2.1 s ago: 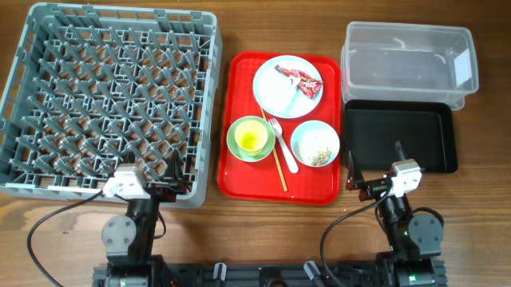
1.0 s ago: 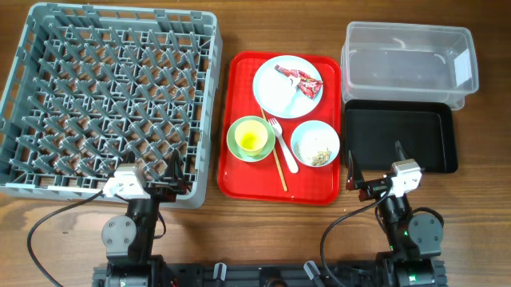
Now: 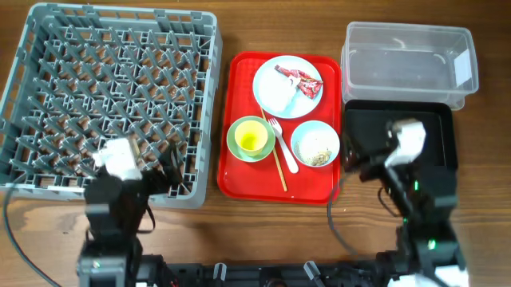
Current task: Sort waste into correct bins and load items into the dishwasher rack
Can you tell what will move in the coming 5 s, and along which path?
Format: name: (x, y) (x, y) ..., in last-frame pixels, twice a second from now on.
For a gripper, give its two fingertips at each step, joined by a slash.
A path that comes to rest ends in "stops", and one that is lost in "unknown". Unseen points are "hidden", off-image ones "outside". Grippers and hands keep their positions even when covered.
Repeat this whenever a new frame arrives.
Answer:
crumpled white napkin: (289, 88) (289, 88) (289, 88) (289, 88) hidden hidden (373, 79) hidden hidden hidden (367, 77)
red wrapper: (302, 81) (302, 81) (302, 81) (302, 81) (302, 81) (302, 81) (302, 81) (302, 81) (302, 82) (321, 80) (368, 70)
robot's right gripper: (343, 129)/(383, 121) (329, 95)/(366, 91) (302, 59)/(344, 54) (273, 91)/(302, 94) (283, 104)/(290, 105) (341, 60)/(342, 61) (324, 47)/(358, 40) (287, 86)/(313, 70) (293, 91)/(308, 82) (320, 65)/(320, 65) (361, 37)/(391, 46)

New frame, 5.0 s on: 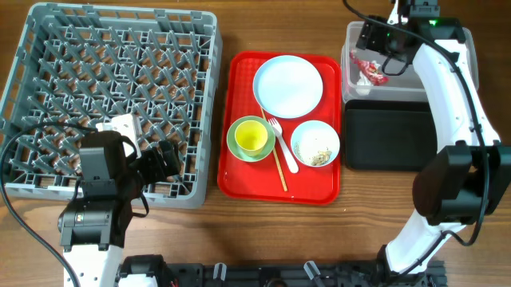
light blue bowl: (315, 143) (315, 143) (315, 143) (314, 144) (314, 147) (322, 143) (348, 126) (365, 126) (385, 118) (397, 112) (387, 110)
rice and food scraps: (316, 152) (316, 152) (316, 152) (315, 153) (313, 156) (323, 152) (351, 134) (370, 132) (394, 138) stops
robot's right gripper: (361, 37)/(391, 46) (338, 91)/(372, 97) (281, 135)/(308, 136) (287, 147)/(301, 149) (290, 148)/(292, 148) (297, 145)/(297, 145) (333, 115)/(333, 115) (355, 113)/(355, 113) (395, 100)/(395, 100) (417, 90)/(417, 90) (398, 105)/(398, 105)

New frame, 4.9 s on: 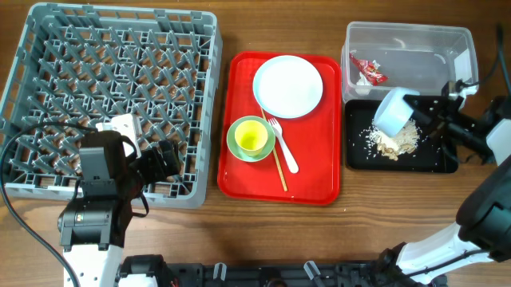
light blue bowl: (394, 112) (359, 105) (323, 99) (294, 93) stops
yellow cup: (251, 137) (251, 137) (251, 137) (251, 137) (251, 137) (253, 138) (269, 107) (253, 93) (231, 104) (226, 110) (224, 111)
robot's left gripper: (135, 152)/(175, 144) (135, 152)/(175, 144) (135, 152)/(175, 144) (134, 152)/(175, 144) (135, 152)/(175, 144) (135, 152)/(175, 144) (135, 152)/(176, 144) (189, 108)/(216, 115) (218, 104)/(225, 136) (219, 106)/(224, 135) (219, 109)/(223, 132)
robot's right gripper: (404, 98)/(404, 98) (373, 100)/(373, 100) (303, 65)/(304, 65) (277, 98)/(280, 97) (269, 96)/(284, 92) (257, 136)/(272, 133) (275, 122)/(275, 122) (256, 94)/(256, 94) (236, 110)/(236, 110) (233, 113)/(233, 113) (231, 115)/(231, 116)

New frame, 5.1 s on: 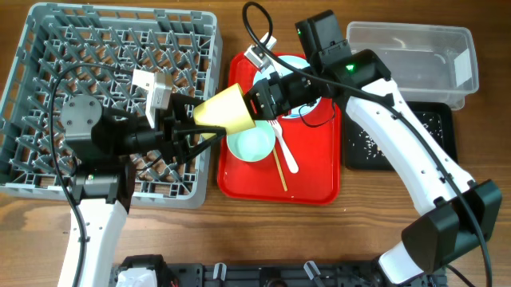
yellow cup: (224, 111) (219, 108) (202, 111) (163, 124) (130, 135) (131, 138) (132, 140) (134, 143) (139, 145) hidden (137, 145)
robot's left gripper: (219, 109)/(223, 131) (219, 110)/(223, 129) (198, 103)/(205, 113) (140, 134)/(156, 127) (120, 154)/(138, 144) (127, 150)/(144, 141) (128, 150)/(145, 140) (122, 153)/(140, 143) (115, 160)/(152, 139) (169, 143)/(206, 135) (211, 162)/(230, 161)
robot's right gripper: (231, 116)/(231, 116) (230, 116)/(231, 116) (242, 101)/(250, 103) (311, 103)/(324, 105) (359, 106)/(374, 109) (359, 107)/(375, 110) (359, 108)/(375, 112) (359, 111)/(375, 114) stops

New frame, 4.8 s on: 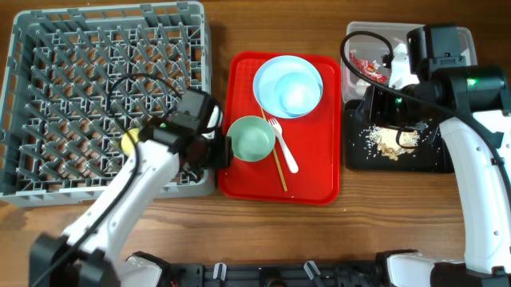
green bowl: (251, 139) (251, 139) (251, 139) (251, 139) hidden (251, 139) (248, 141) hidden (182, 85) (163, 83) (144, 81)
robot's left gripper: (209, 158)/(232, 158) (204, 173)/(222, 173) (192, 162)/(231, 161) (226, 109)/(266, 114) (262, 149)/(288, 159) (268, 153)/(273, 155) (267, 157)/(268, 157) (274, 137)/(274, 137) (206, 79)/(206, 79) (162, 58)/(162, 58) (139, 73)/(140, 69)
robot's right gripper: (358, 113)/(377, 117) (358, 113)/(377, 117) (355, 113)/(380, 118) (373, 97)/(414, 116) (387, 95)/(426, 118) (387, 99)/(426, 122) (386, 100)/(426, 123) stops

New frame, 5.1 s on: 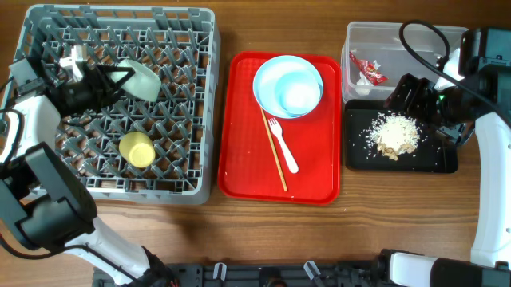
light blue bowl: (297, 93) (297, 93) (297, 93) (297, 93) (297, 93) (286, 99) (278, 102) hidden (185, 33) (183, 36) (169, 48)
green bowl: (140, 81) (137, 92) stops
light blue plate: (287, 86) (287, 86) (287, 86) (287, 86) (287, 86) (276, 92) (268, 96) stops
robot's left gripper: (133, 82)/(135, 73) (106, 100)/(112, 81) (179, 73)/(208, 69) (262, 38)/(296, 47) (304, 100)/(331, 114) (296, 116)/(298, 117) (295, 114)/(295, 114) (289, 81)/(289, 81) (200, 27)/(200, 27) (189, 26)/(189, 26) (161, 41)/(163, 36)
robot's right gripper: (386, 104)/(426, 126) (386, 104)/(425, 127) (386, 105)/(426, 127) (426, 110)/(465, 140) (427, 111)/(467, 141) (427, 113)/(467, 142) stops

